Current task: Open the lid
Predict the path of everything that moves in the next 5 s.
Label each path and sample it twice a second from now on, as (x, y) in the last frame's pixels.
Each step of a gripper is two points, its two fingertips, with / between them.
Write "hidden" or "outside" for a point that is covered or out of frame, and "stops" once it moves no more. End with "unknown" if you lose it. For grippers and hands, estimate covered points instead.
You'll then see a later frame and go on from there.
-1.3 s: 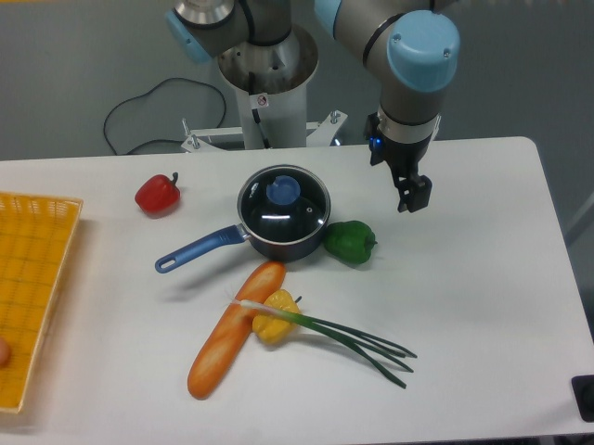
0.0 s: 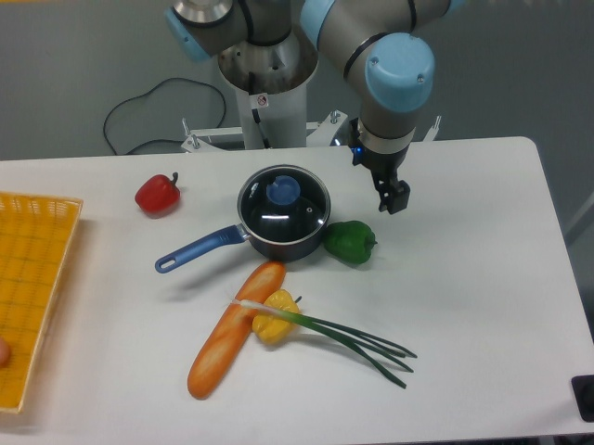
gripper: (386, 206)/(361, 163) (371, 209)/(341, 169) (346, 213)/(309, 181) (321, 209)/(282, 180) (319, 199)/(279, 172) (314, 198)/(277, 170) (312, 200)/(275, 172) (307, 205)/(271, 177) (307, 205)/(270, 178) stops

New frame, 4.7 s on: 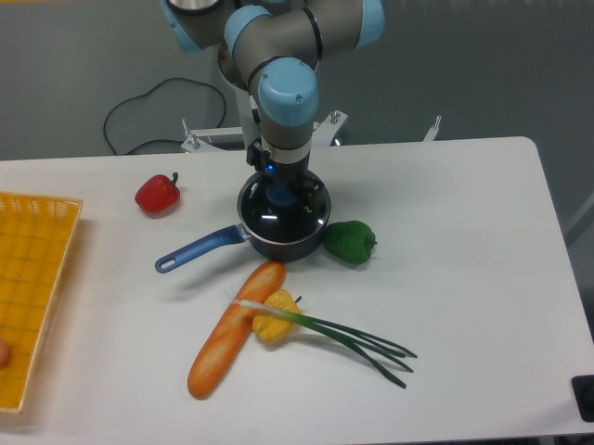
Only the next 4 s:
glass lid with blue knob: (284, 204) (284, 204) (284, 204) (284, 204) (285, 205) (288, 206) (295, 207) (328, 214) (361, 222)
gripper: (303, 209)/(266, 182) (304, 209)/(267, 181) (303, 209)/(268, 180) (303, 208)/(268, 179) (298, 207)/(273, 186) (299, 206)/(277, 188) (302, 204)/(282, 186) (325, 212)/(305, 193) (372, 219)/(352, 199)

